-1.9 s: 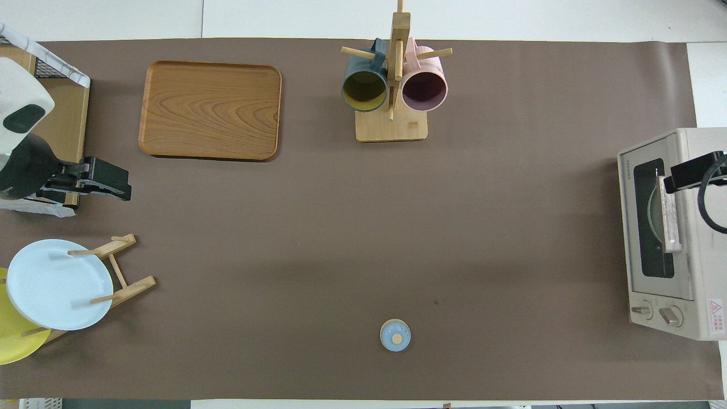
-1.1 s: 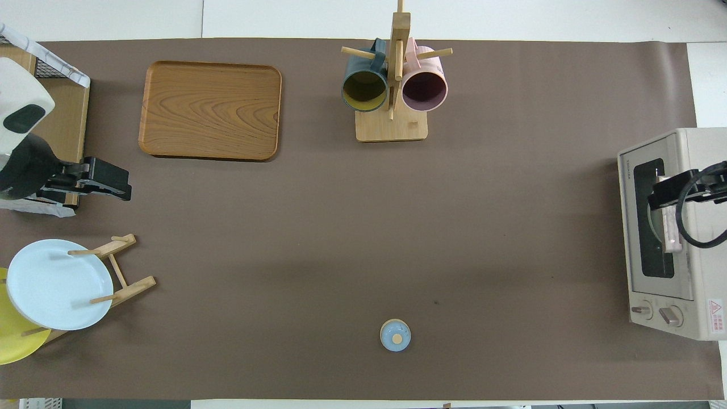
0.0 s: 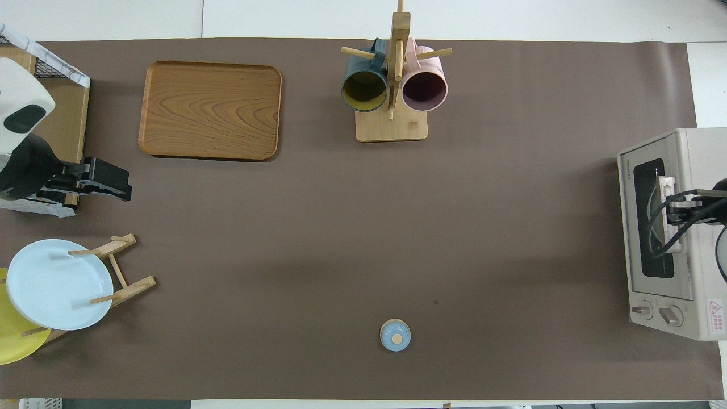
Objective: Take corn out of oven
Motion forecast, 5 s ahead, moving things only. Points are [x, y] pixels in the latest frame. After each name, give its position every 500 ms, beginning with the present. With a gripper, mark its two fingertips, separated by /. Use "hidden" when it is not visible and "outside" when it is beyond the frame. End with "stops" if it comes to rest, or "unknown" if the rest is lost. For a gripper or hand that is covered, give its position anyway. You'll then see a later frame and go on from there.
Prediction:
oven door with glass window: [655, 215] [655, 215] [655, 215] [653, 215] [635, 217] [604, 219] [593, 221] stops
robot's right gripper: [674, 218]/[673, 218] [666, 215]/[665, 215] [674, 219]/[674, 219] [673, 220]/[672, 220] [620, 218]/[619, 218] [565, 208]/[565, 209] [545, 211]/[544, 211] [540, 197]/[540, 197] [597, 201]/[566, 206] [614, 209]/[592, 213] [614, 212]/[595, 216]

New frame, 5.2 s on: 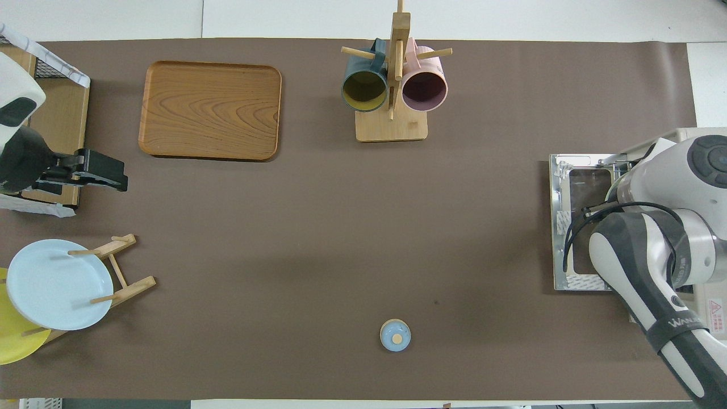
pale green plate: hidden [651, 208] [630, 195] hidden [418, 228] [392, 237] [384, 240] stops
yellow corn cob: hidden hidden hidden hidden [428, 229] [401, 238] [389, 239] stops
robot's left gripper: [117, 180]/[54, 184] [116, 179]/[54, 183] [116, 177]/[54, 182] [103, 173]/[40, 180] [89, 166]/[26, 175] [80, 160]/[17, 170] [83, 157]/[20, 166] [156, 162]/[98, 163] [293, 190]/[242, 187] [369, 212]/[324, 207] [395, 210]/[354, 208]
robot's right gripper: [613, 214]/[595, 218] [613, 218]/[611, 218] [578, 208]/[577, 208] [461, 218]/[460, 218] [360, 232]/[359, 232] [349, 235]/[343, 234] [379, 212]/[349, 209] [470, 204]/[464, 204] [518, 217]/[517, 217] [545, 217]/[544, 217] [548, 217]/[547, 217]

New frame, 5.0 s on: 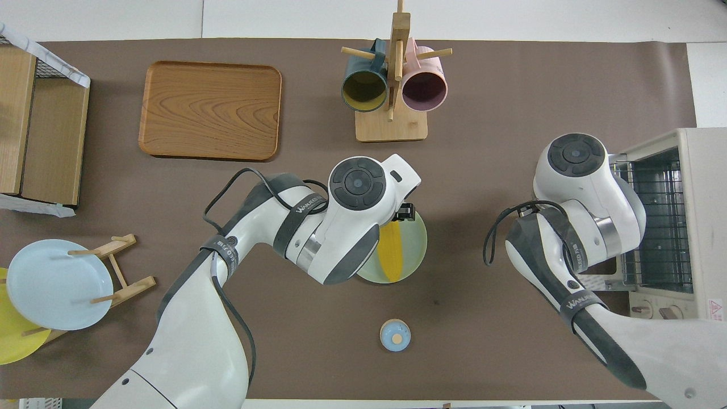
oven door with glass window: [593, 220] [612, 218] [650, 216] stops
yellow corn cob: [387, 239] [387, 239] [387, 239] [379, 239] [262, 174] [211, 131] [208, 115] [210, 110] stops
robot's left gripper: [397, 211]/[356, 209] [399, 215]/[359, 215] [393, 215]/[365, 216] [386, 210]/[363, 212] [265, 137]/[239, 143] [217, 90]/[193, 94] [215, 82]/[193, 86] [217, 84]/[196, 87] [218, 81]/[180, 85] [170, 91]/[120, 95] [120, 162]/[58, 169]
robot's right gripper: [549, 217]/[548, 217] [623, 211]/[622, 212] [676, 214]/[675, 214] [690, 198]/[675, 202] [714, 185]/[655, 201] [713, 179]/[652, 194] [693, 184]/[630, 195] [704, 186]/[643, 192] [708, 173]/[646, 178] [714, 174]/[651, 179] [720, 174]/[655, 180]

